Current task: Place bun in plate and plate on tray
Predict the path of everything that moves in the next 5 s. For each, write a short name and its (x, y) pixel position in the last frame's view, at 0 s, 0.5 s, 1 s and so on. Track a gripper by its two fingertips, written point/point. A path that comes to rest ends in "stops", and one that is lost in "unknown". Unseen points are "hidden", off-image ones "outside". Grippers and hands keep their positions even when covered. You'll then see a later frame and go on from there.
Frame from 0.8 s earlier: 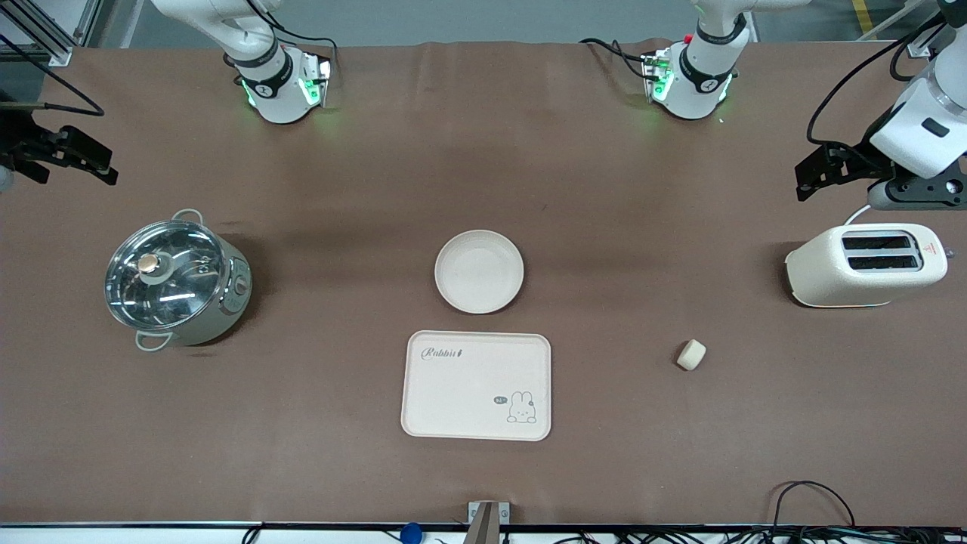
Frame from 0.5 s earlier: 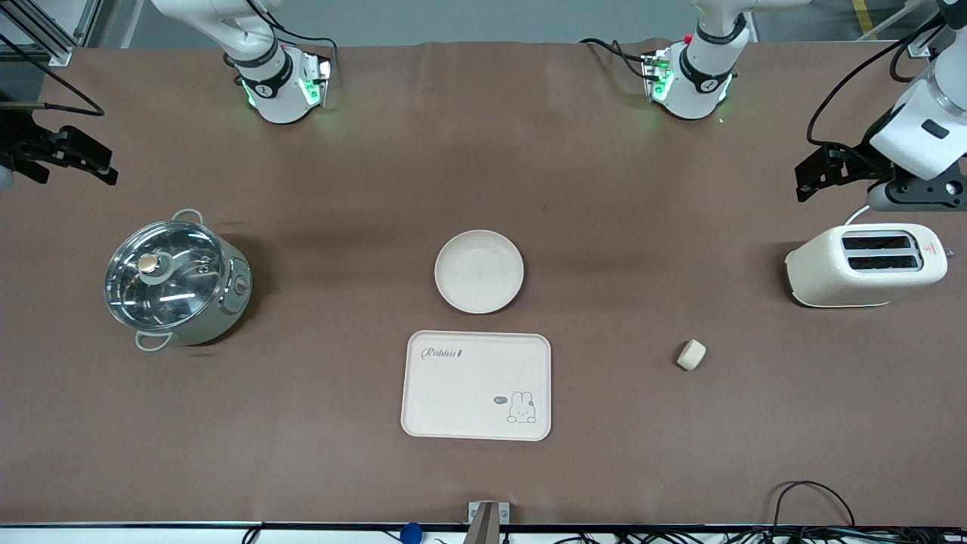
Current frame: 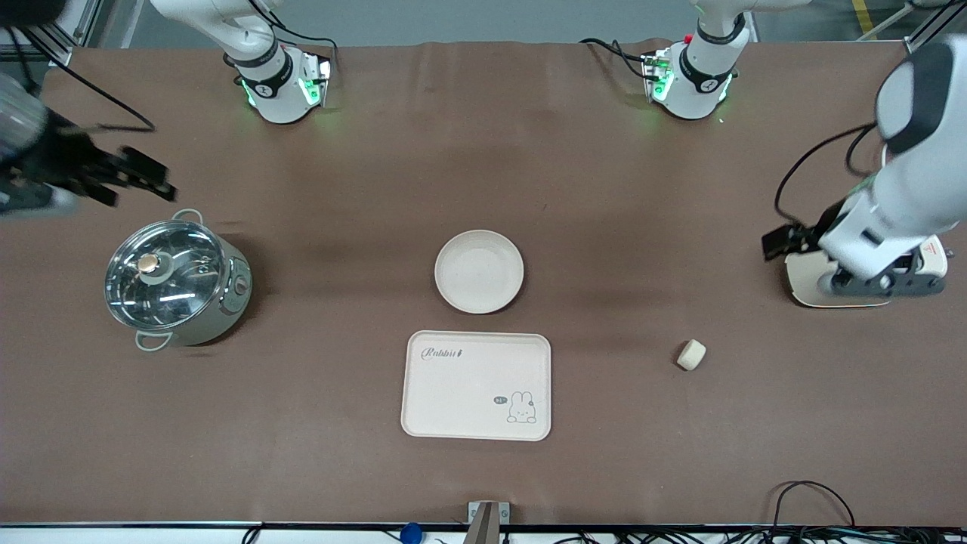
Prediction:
small white bun: (691, 355) (691, 355) (691, 355) hidden hidden (657, 348) (623, 342) hidden hidden hidden (495, 319)
round cream plate: (479, 270) (479, 270) (479, 270) (479, 270) (479, 270) (479, 270) (479, 270) (479, 270) (480, 270) (488, 270) (483, 301)
robot's left gripper: (768, 255)/(826, 256) (717, 331)/(764, 329) (674, 350)/(716, 350) (666, 355)/(702, 356) (676, 360)/(699, 360) (664, 358)/(675, 356) (569, 326)/(581, 321) (501, 292)/(513, 286) (477, 288)/(494, 277) (473, 307)/(505, 285) (581, 334)/(620, 309)
robot's right gripper: (119, 201)/(173, 196) (296, 270)/(342, 268) (397, 280)/(436, 277) (423, 276)/(460, 272) (420, 276)/(457, 272) (421, 276)/(458, 272) (422, 276)/(459, 271) (424, 275)/(460, 270) (427, 275)/(460, 271) (448, 273)/(455, 272) (439, 302)/(441, 302)

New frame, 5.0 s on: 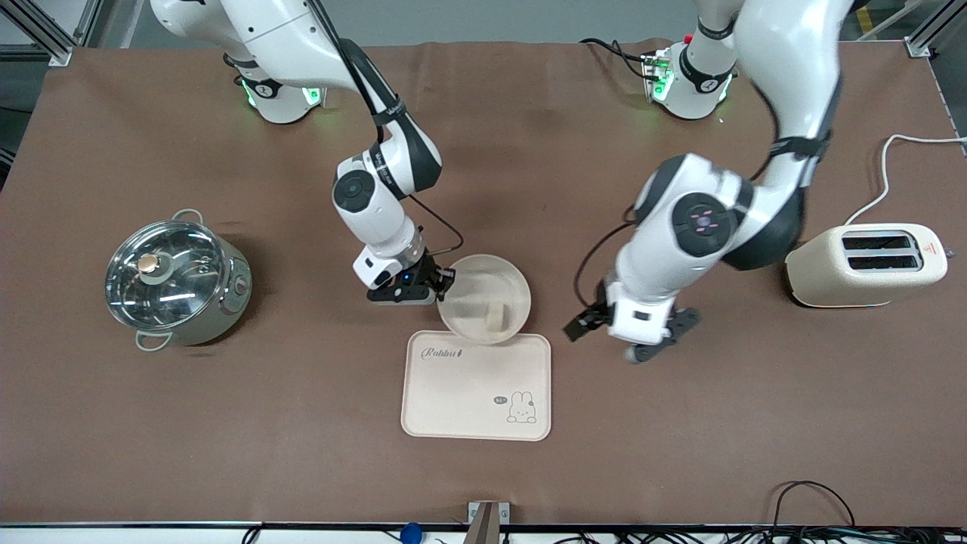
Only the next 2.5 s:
small white bun: (496, 316) (488, 372) (481, 396) stops
round cream plate: (483, 298) (479, 354) (472, 379) stops
robot's left gripper: (574, 334)/(612, 309) (672, 319)/(720, 300) (762, 270)/(821, 259) (799, 218)/(864, 215) (790, 206)/(855, 204) (765, 201)/(828, 203)
robot's right gripper: (439, 300)/(441, 300) (435, 351)/(437, 351) (424, 374)/(431, 376) (355, 365)/(391, 372) (192, 342)/(237, 348) (31, 238)/(88, 244)

